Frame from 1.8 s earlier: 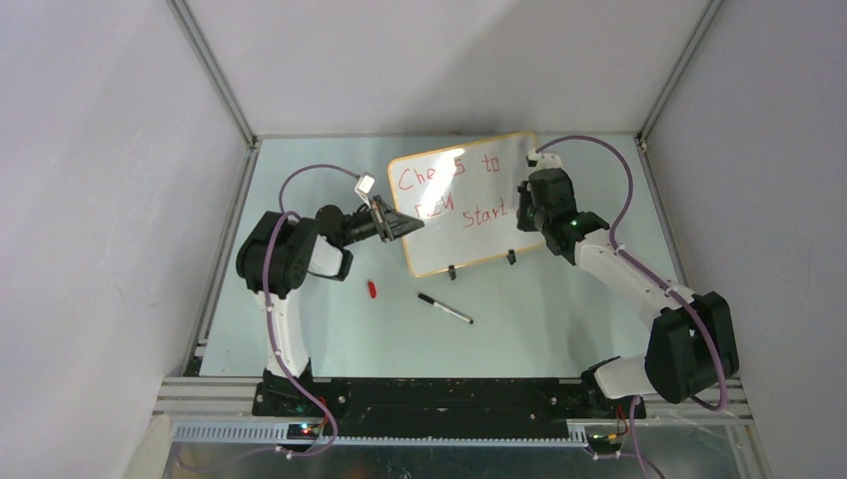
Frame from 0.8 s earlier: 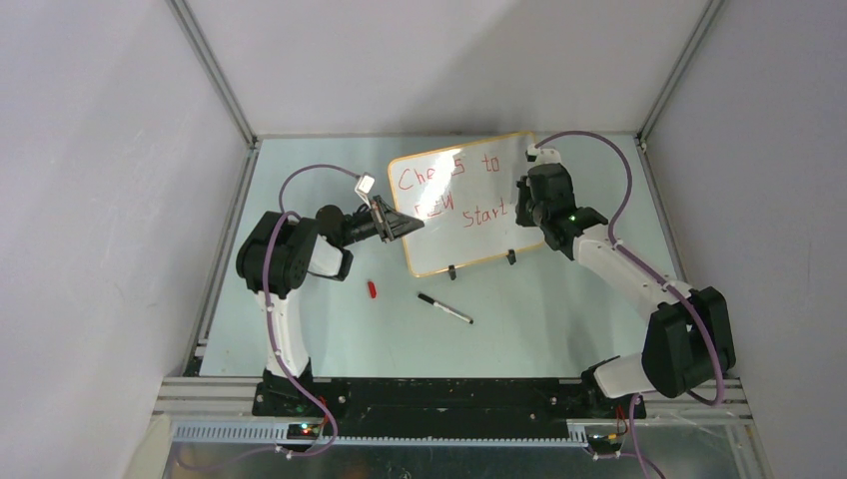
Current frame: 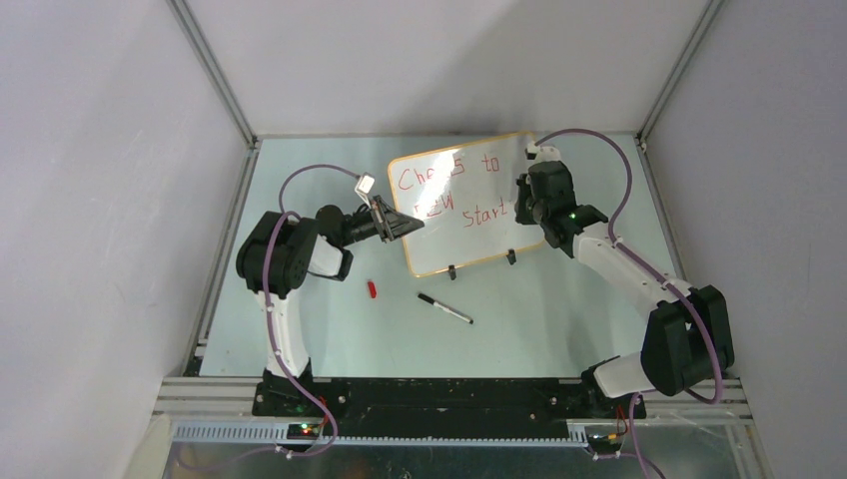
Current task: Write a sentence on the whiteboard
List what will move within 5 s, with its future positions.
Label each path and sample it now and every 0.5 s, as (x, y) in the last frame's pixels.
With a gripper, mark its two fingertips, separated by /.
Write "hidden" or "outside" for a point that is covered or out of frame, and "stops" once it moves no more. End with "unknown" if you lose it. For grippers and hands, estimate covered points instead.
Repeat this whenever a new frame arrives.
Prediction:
red marker with white barrel: (524, 204) (523, 206) (525, 207) (526, 209) (526, 212) (523, 215) (533, 217) (534, 228) (535, 237) (525, 243) (510, 239)
robot's left gripper: (423, 222)/(423, 222) (423, 222)/(423, 222) (423, 222)/(423, 222) (423, 222)/(423, 222) (423, 222)/(423, 222) (423, 222)/(423, 222) (422, 220)/(422, 221) (400, 223)/(406, 225) (373, 235)/(388, 237) (314, 251)/(335, 237) (316, 285)/(341, 261)
robot's right gripper: (518, 206)/(521, 206) (515, 209)/(518, 208) (518, 210)/(520, 210) (522, 212)/(525, 212) (520, 217)/(523, 217) (515, 218)/(518, 218) (526, 215)/(529, 215) (526, 224)/(528, 223) (525, 228)/(528, 227) (519, 235)/(521, 234) (509, 242)/(511, 241)

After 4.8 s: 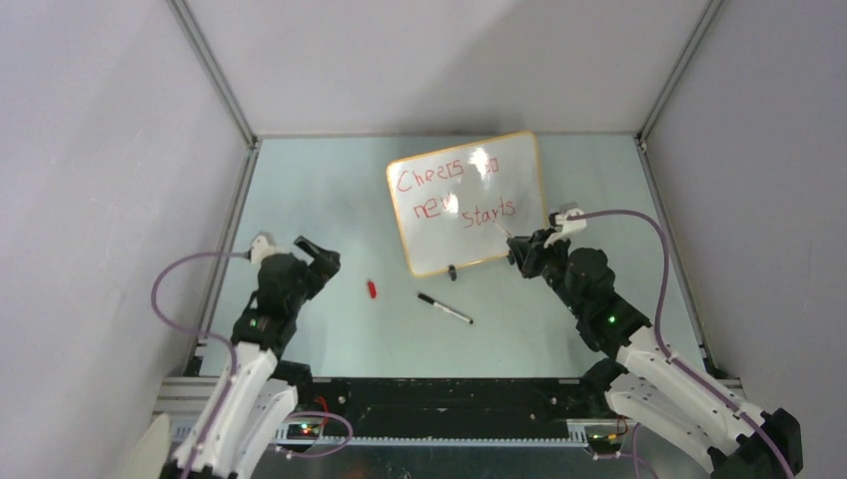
red marker with white barrel: (511, 238) (510, 241) (510, 241) (510, 241) (494, 253) (473, 269) (453, 284) (432, 295) (425, 292) (420, 294) (412, 292)
red marker cap: (372, 288) (372, 288) (372, 288) (372, 288) (371, 284) (369, 279) (367, 274) (373, 269) stops
robot's left gripper: (312, 278)/(335, 255) (329, 288)/(354, 274) (356, 283)/(378, 277) (362, 285)/(375, 283) (368, 283)/(370, 283) (370, 280)/(370, 280) (362, 266)/(362, 266) (372, 261)/(372, 261) stops
robot's right gripper: (511, 238)/(513, 237) (508, 241)/(511, 241) (507, 242)/(510, 241) (507, 242)/(510, 241) (507, 242)/(510, 241) (501, 245)/(504, 244) (460, 276)/(462, 274) (430, 299)/(433, 296) (425, 291)/(427, 289) (421, 294)/(424, 292) (411, 292)/(413, 289)

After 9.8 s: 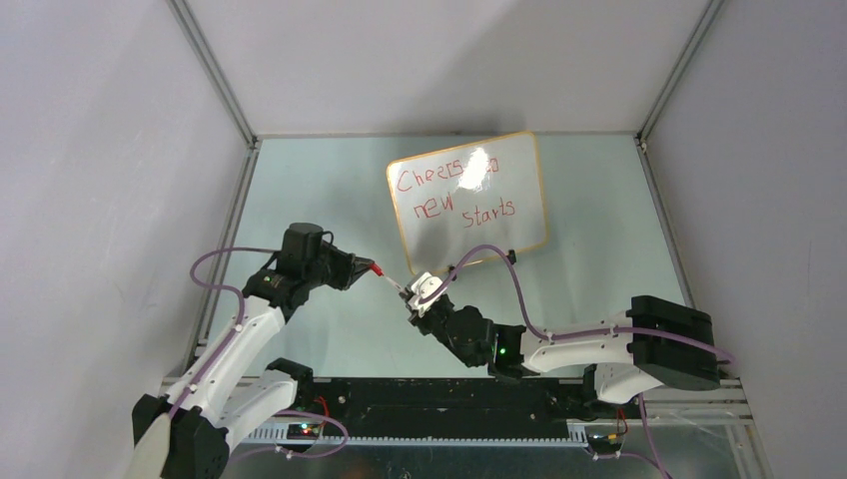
red marker with white barrel: (401, 290) (402, 290) (401, 289) (398, 286) (399, 284) (406, 280) (413, 284) (412, 289) (402, 289) (380, 268) (406, 284)
red marker cap: (376, 269) (378, 268) (379, 268) (379, 268) (382, 266) (392, 263) (400, 267) (399, 273) (389, 274) (368, 252) (388, 269)
robot's left gripper: (370, 263)/(370, 263) (372, 262)/(372, 262) (373, 261)/(373, 261) (375, 264)/(375, 264) (374, 260)/(374, 260) (389, 255)/(389, 255) (395, 262)/(395, 262) (402, 270)/(402, 270) (368, 284)/(380, 261) (319, 291)/(340, 262) (302, 283)/(328, 259)
robot's right gripper: (402, 291)/(404, 289) (402, 291)/(404, 289) (402, 289)/(404, 287) (396, 286)/(399, 284) (393, 280)/(395, 278) (406, 277)/(408, 275) (411, 284)/(413, 282) (418, 292)/(420, 290) (403, 290)/(405, 288) (380, 273)/(383, 272) (377, 288)/(408, 268)

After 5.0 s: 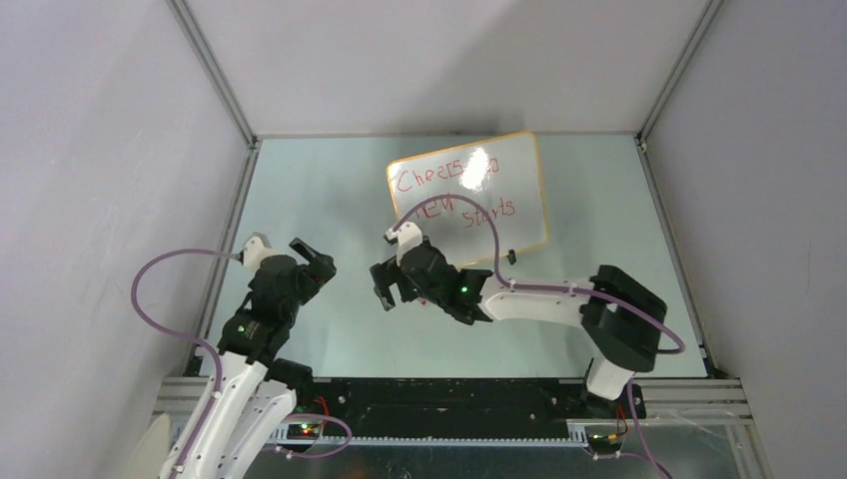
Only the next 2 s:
robot's left gripper: (302, 283)/(328, 259) (308, 264)/(337, 252) (278, 255)/(315, 245) (274, 253)/(309, 244) (269, 239)/(305, 228)
robot's right gripper: (377, 287)/(409, 267) (500, 223)/(539, 220) (567, 231)/(603, 242) stops

